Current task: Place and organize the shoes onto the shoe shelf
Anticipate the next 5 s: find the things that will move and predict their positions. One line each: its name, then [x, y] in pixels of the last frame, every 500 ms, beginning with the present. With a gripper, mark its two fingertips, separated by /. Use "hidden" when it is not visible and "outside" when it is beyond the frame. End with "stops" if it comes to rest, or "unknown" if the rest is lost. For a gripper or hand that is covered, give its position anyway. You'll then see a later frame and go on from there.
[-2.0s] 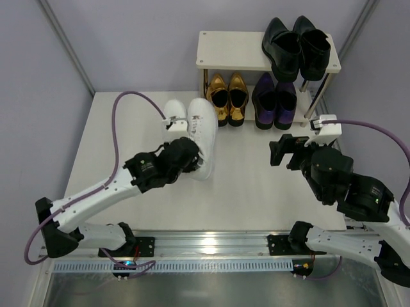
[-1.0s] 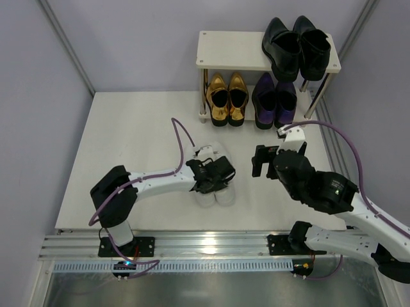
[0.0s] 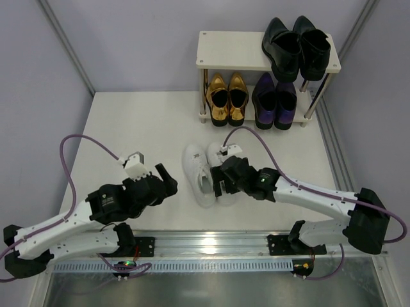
white sneaker: [199, 175] [199, 175] [199, 175] [199, 175] [197, 175] [184, 158] [208, 34] [215, 34] [221, 36] [220, 39] [219, 43]
white sneaker: [222, 174] [222, 174] [222, 174] [222, 174] [220, 172] [208, 147] [243, 29] [248, 31] [252, 35] [252, 39] [251, 44]
robot's left gripper: [154, 191]/[176, 182] [144, 196]/[165, 186] [143, 197]/[164, 187] [143, 199]/[163, 188] [143, 199]/[163, 189] [144, 199]/[164, 188] [143, 198]/[163, 187] [140, 199]/[161, 188] stops
robot's right gripper: [215, 187]/[236, 181] [209, 183]/[230, 177] [202, 180]/[225, 176] [206, 188]/[225, 185] [214, 184]/[216, 184] [205, 163]/[207, 162] [230, 56]/[233, 56] [236, 54]/[239, 54] [239, 53]/[241, 53] [236, 52]/[241, 53] [239, 23]/[255, 27]

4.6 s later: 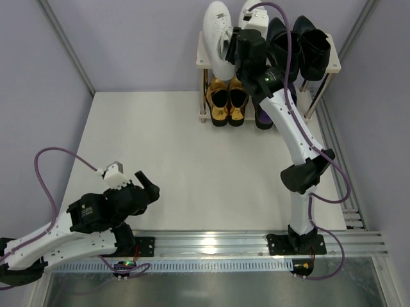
white sneaker: [252, 40] [250, 46] [249, 52] [248, 52] [248, 51] [248, 50] stops
robot's left gripper: [138, 199]/[158, 188] [138, 199]/[158, 188] [138, 198]/[158, 187] [151, 178]/[154, 177] [158, 127]/[158, 127] [162, 80]/[162, 80] [177, 57]/[177, 57] [190, 44]/[190, 44] [196, 31]/[196, 31] [207, 37]/[207, 37] [208, 35]/[208, 35]
robot's right gripper: [234, 45]/[244, 47] [242, 15]/[261, 20] [290, 46]/[290, 46] [250, 105]/[250, 105] [246, 86]/[246, 86] [244, 85]/[244, 85] [238, 83]/[238, 83] [246, 104]/[246, 104] [260, 115]/[260, 115] [262, 118]/[262, 118] [264, 118]/[264, 118]

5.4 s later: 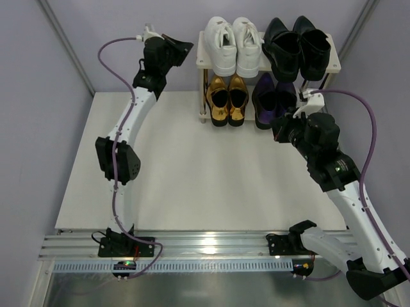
robot's left gripper: [191, 43]/[191, 43] [169, 92]/[169, 92] [166, 135]/[166, 135] [163, 139]/[163, 139] [163, 139]/[163, 139] [163, 139]/[163, 139] [162, 143]/[162, 143] [154, 151]/[164, 147] [143, 161]/[161, 153] stops
robot's right gripper: [272, 121]/[272, 121] [261, 142]/[261, 142] [247, 128]/[247, 128] [257, 124]/[257, 124] [260, 124]/[260, 124] [263, 123]/[263, 123] [248, 126]/[248, 126] [269, 116]/[293, 114] [285, 127]/[311, 121] [293, 127]/[317, 121] [293, 138]/[320, 137]

